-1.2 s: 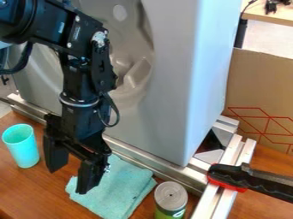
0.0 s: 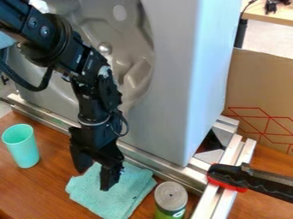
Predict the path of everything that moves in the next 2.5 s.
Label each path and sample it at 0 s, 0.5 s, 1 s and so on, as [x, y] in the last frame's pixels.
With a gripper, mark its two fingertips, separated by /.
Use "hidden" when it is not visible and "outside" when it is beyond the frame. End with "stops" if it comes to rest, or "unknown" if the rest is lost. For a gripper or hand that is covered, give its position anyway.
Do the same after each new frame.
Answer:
teal cloth: [111, 187] [111, 187] [111, 187] [101, 195] [87, 207] [75, 217]
black robot gripper: [81, 172]/[104, 189] [90, 176]/[112, 192] [94, 184]/[116, 199] outside outside outside

